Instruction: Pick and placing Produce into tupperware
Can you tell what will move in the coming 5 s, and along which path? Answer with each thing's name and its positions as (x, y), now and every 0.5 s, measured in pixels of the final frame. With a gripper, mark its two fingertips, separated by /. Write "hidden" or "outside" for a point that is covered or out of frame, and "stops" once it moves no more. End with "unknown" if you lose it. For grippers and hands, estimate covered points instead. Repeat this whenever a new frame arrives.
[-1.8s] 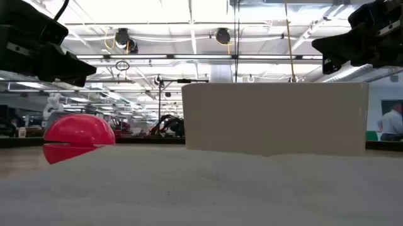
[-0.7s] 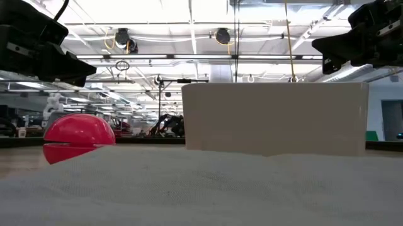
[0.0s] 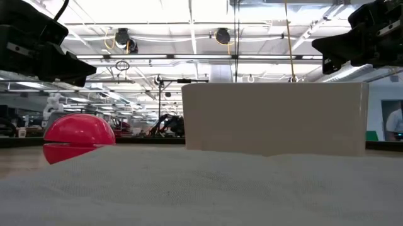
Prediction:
robot's left gripper: (95, 71)/(93, 70) (95, 71)/(93, 70) (95, 71)/(93, 70) (95, 71)/(93, 70) (95, 71)/(93, 70) (95, 71)/(93, 70) (98, 52)/(96, 51) (98, 23)/(96, 21) (110, 51)/(109, 50) (127, 53)/(126, 52) (133, 68)/(133, 66)

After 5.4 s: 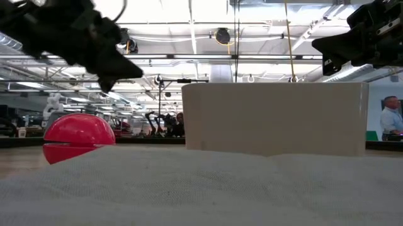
robot's left gripper: (145, 75)/(145, 73) (169, 80)/(168, 78) (175, 86)/(174, 84) (174, 98)/(175, 97) (146, 97)/(146, 97) (152, 74)/(153, 72) (134, 87)/(135, 85) (127, 99)/(128, 95) (122, 109)/(127, 75) (124, 109)/(110, 67) (126, 101)/(92, 66)
robot's right gripper: (314, 48)/(314, 48) (314, 49)/(314, 49) (314, 56)/(314, 56) (314, 57)/(314, 57) (314, 57)/(314, 57) (314, 57)/(314, 57) (313, 59)/(313, 59) (312, 64)/(312, 64) stops

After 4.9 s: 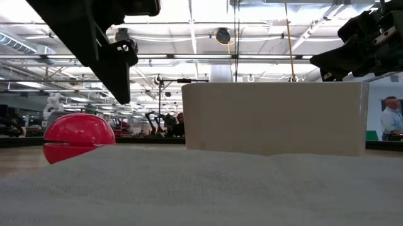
red toy apple: (79, 143) (79, 143) (79, 143) (79, 143) (79, 143) (79, 143) (83, 135) (89, 123) (107, 97) (130, 87) (165, 71)
robot's left gripper: (127, 102)/(93, 65) (110, 120)/(66, 97) (114, 121)/(74, 92) (112, 122)/(74, 90) (109, 148)/(49, 136) (106, 167)/(42, 167) (107, 166)/(62, 169) (104, 163)/(64, 164) (122, 111)/(101, 101) (145, 105)/(134, 96) (163, 99)/(157, 87)

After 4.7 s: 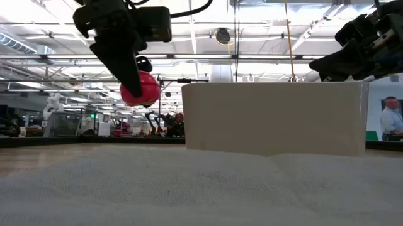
red toy apple: (140, 89) (182, 60) (224, 32) (251, 27) (254, 58) (256, 70) (256, 69) (250, 74) (246, 97) hidden hidden
robot's left gripper: (149, 106)/(140, 97) (183, 79)/(182, 64) (225, 35)/(227, 18) (268, 45)/(273, 28) (267, 84)/(262, 74) (267, 87)/(257, 79) (272, 81)/(258, 73) (265, 84)/(250, 66) (263, 126)/(246, 117) (255, 134)/(237, 128) (255, 134)/(238, 128)

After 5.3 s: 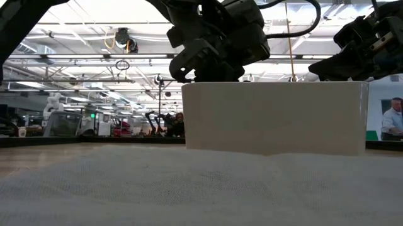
robot's left gripper: (257, 133)/(240, 128) (257, 134)/(239, 129) (255, 135)/(235, 131) (249, 138)/(233, 132) (249, 138)/(234, 131) (252, 136)/(237, 129) (252, 135)/(237, 128) (269, 65)/(264, 58) (254, 73)/(254, 73) (242, 57)/(242, 57) (237, 9)/(237, 9)

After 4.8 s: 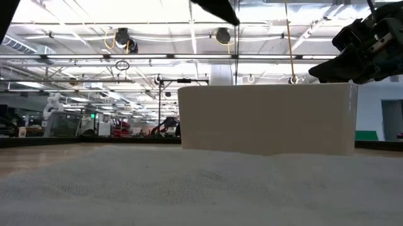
robot's left gripper: (238, 24)/(238, 24) outside outside (199, 20)/(199, 20) (169, 56)/(169, 56) (147, 51)/(147, 51) (146, 54)/(146, 54) (146, 54)/(146, 54) (147, 52)/(147, 51) stops
robot's right gripper: (311, 76)/(311, 76) (311, 75)/(311, 75) (311, 74)/(311, 74) (310, 71)/(310, 71) (308, 56)/(308, 56) (308, 46)/(308, 46) (308, 42)/(308, 42) (307, 44)/(307, 44) (304, 53)/(304, 53) (284, 51)/(284, 51) (257, 37)/(257, 37)

